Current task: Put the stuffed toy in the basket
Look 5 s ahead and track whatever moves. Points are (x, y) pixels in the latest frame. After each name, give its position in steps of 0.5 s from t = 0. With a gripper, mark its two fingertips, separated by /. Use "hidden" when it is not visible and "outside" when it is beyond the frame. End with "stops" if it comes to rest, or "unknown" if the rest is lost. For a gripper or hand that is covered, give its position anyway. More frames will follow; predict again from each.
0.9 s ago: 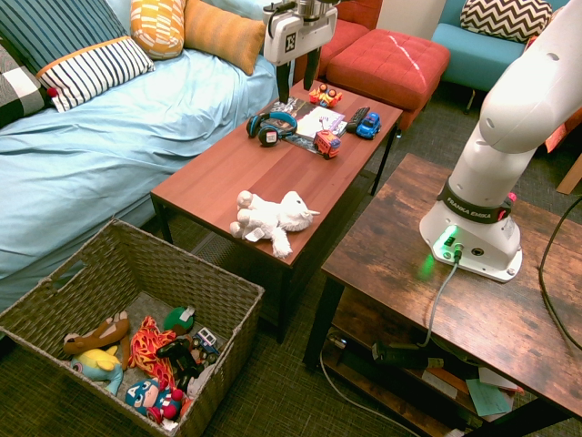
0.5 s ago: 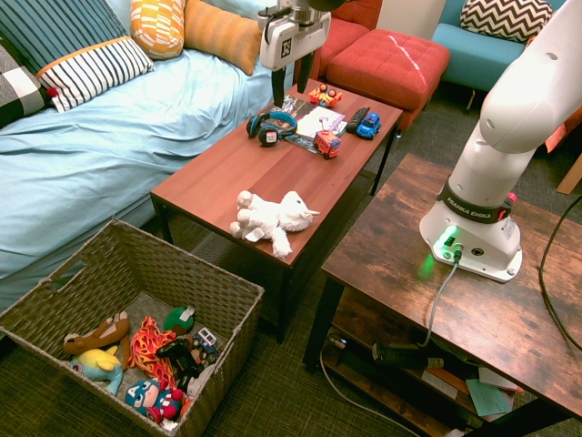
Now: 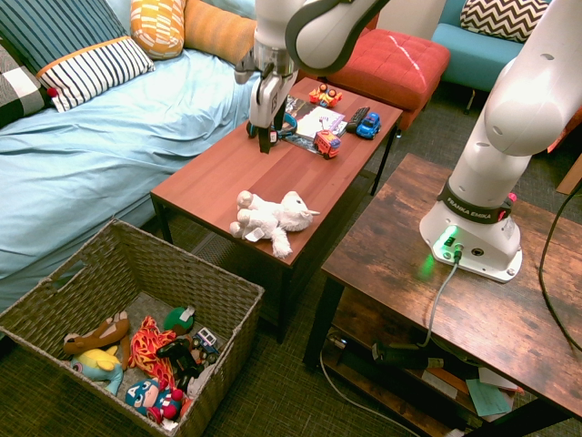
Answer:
white stuffed unicorn: (270, 218) (270, 218) (270, 218) (269, 217) (268, 217) (266, 218) (267, 216) (261, 204) (237, 205) (200, 246) (164, 286)
robot gripper: (266, 153)/(278, 130) (281, 200)/(289, 175) (288, 220)/(293, 195) (282, 226)/(286, 201) (278, 231)/(283, 206) (277, 229)/(281, 210) (275, 223)/(278, 211) (268, 207)/(270, 200) (245, 209)/(248, 202) (205, 250)/(209, 243) (166, 291)/(169, 284)

